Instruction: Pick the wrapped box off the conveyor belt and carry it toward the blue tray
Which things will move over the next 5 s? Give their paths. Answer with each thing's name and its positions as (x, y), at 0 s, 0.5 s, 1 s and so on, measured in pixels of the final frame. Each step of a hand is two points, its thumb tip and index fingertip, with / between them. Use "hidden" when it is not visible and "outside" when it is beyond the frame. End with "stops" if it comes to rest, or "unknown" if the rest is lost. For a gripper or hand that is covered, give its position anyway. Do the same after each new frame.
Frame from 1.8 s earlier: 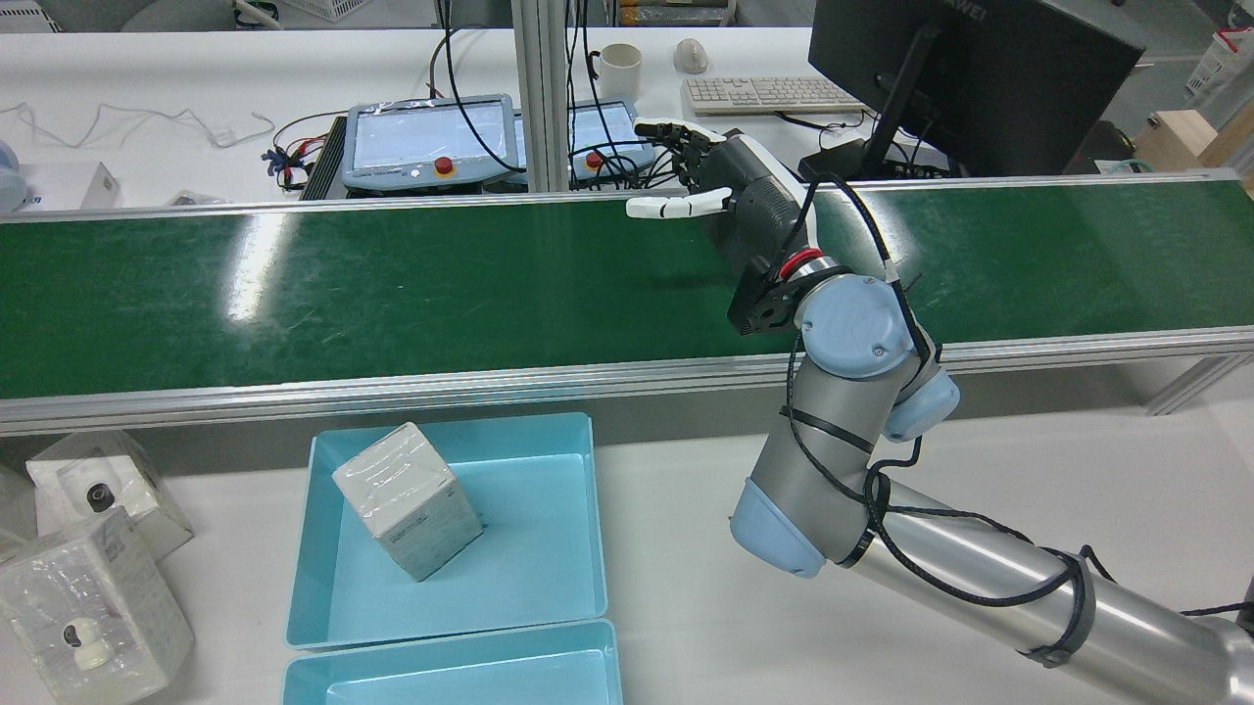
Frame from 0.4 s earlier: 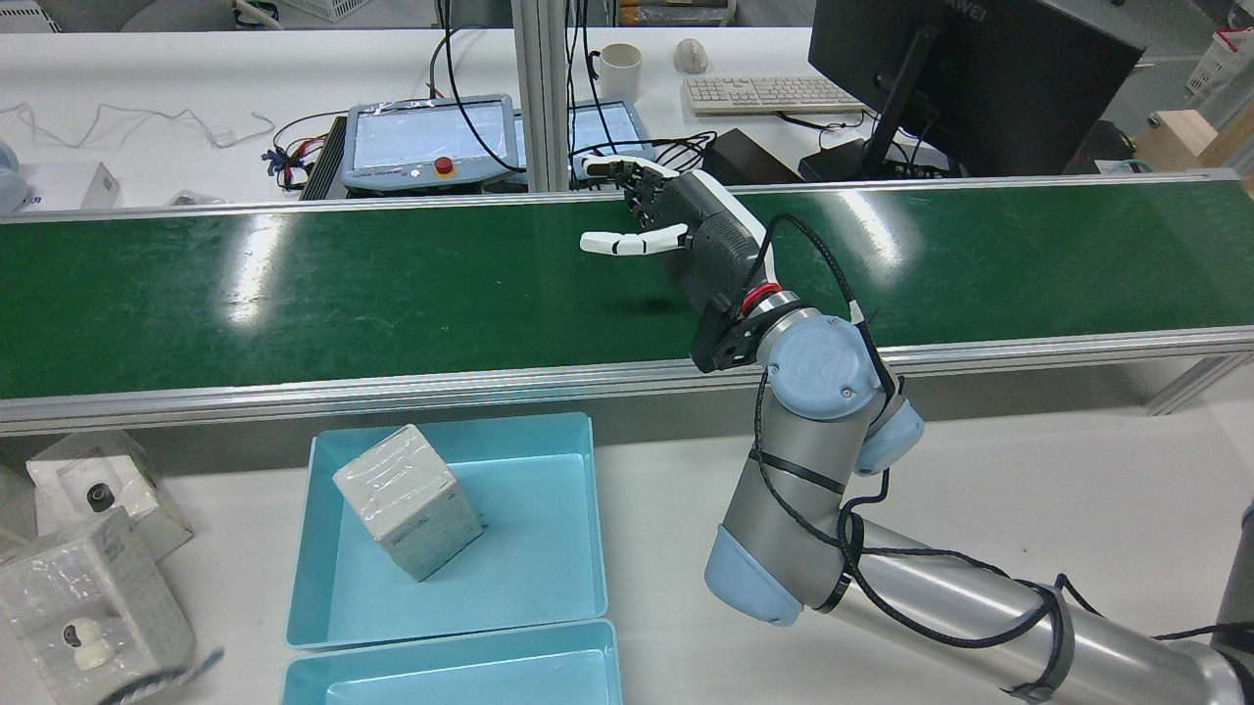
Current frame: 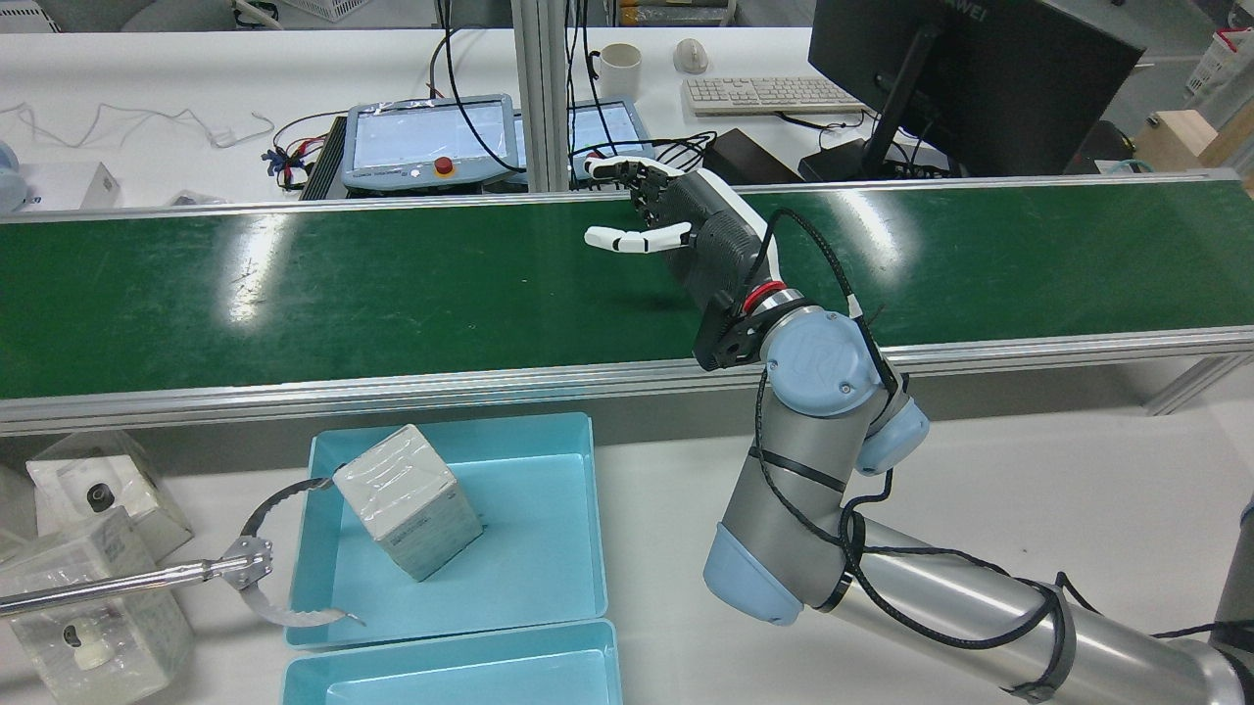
tall wrapped white box: hidden hidden hidden (2, 283) (11, 269) (27, 258) (49, 254) (80, 251) (116, 249) (155, 246) (197, 245)
metal reacher grabber tool: (196, 572) (212, 500) hidden hidden hidden hidden hidden hidden hidden hidden hidden
five-fingered robot hand: (588, 235)/(590, 164) (603, 196)/(609, 124) (628, 166)/(632, 93) (643, 155)/(648, 82) (643, 177)/(652, 103) (643, 191)/(653, 118) (628, 214)/(636, 132) (625, 232)/(628, 146) stops

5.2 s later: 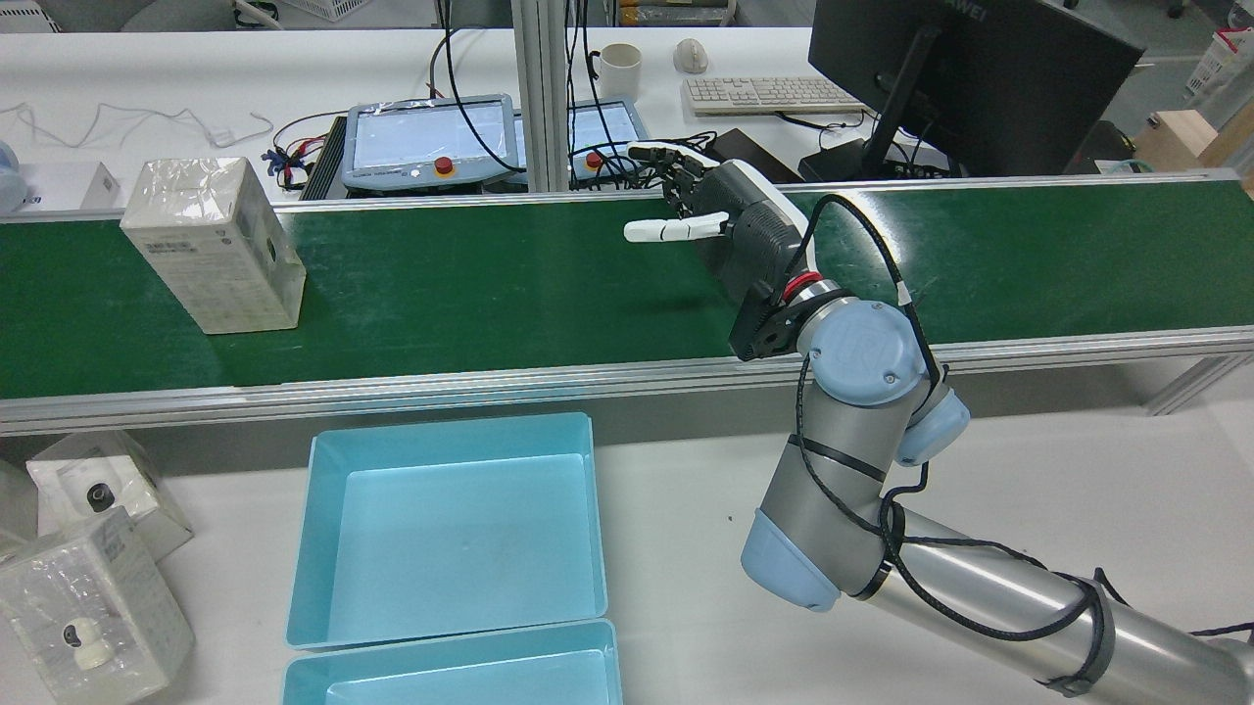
tall wrapped white box: (216, 245) (254, 243) (295, 241) (334, 239) (373, 237) (414, 235) (453, 234) (490, 232) (528, 232) (566, 231) (602, 228)
five-fingered robot hand: (627, 231)/(629, 149) (623, 231)/(627, 149) (619, 231)/(623, 149) (613, 237)/(617, 158) (608, 245)/(610, 162) (607, 245)/(609, 163) (607, 245)/(609, 163) (607, 245)/(609, 163) (607, 246)/(608, 163) (605, 250)/(606, 165) (605, 256)/(612, 171)

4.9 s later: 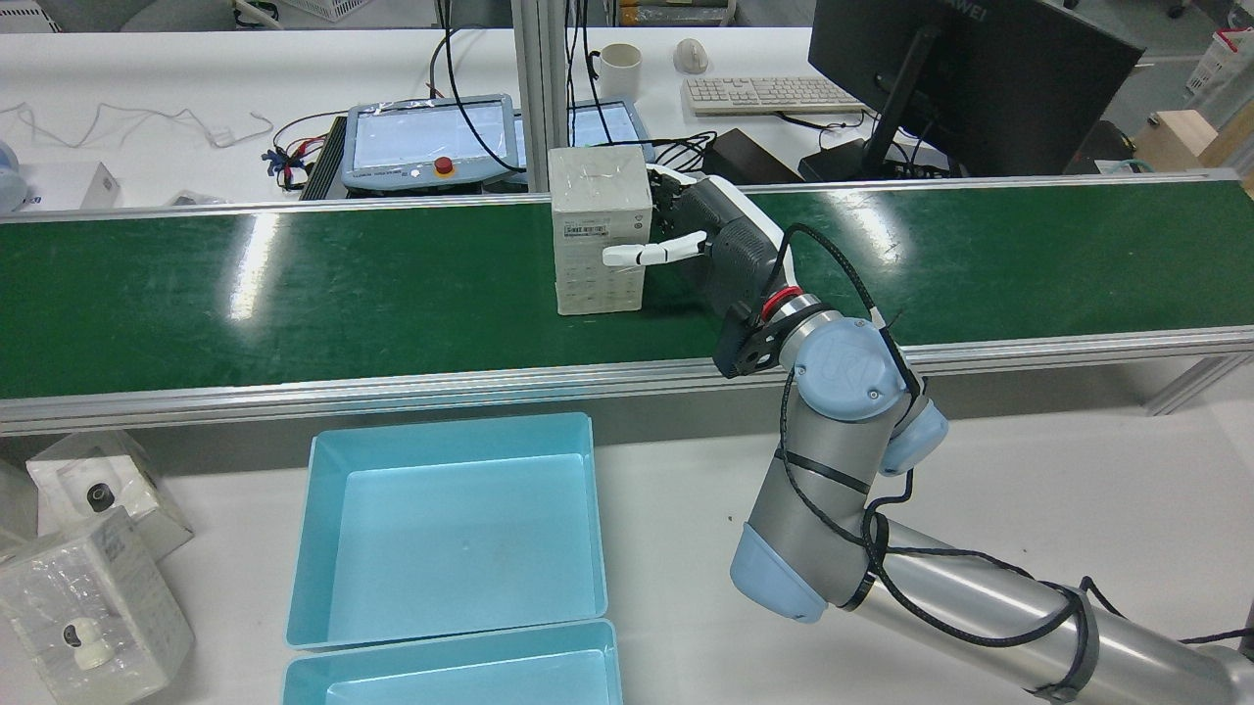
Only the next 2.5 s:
tall wrapped white box: (600, 229) (619, 223) (587, 201) (546, 225) (497, 281) (448, 338)
five-fingered robot hand: (605, 257)/(611, 170) (600, 253)/(613, 174) (590, 250)/(584, 134) (561, 275)/(540, 147) (518, 321)/(486, 198) (475, 366)/(431, 248)

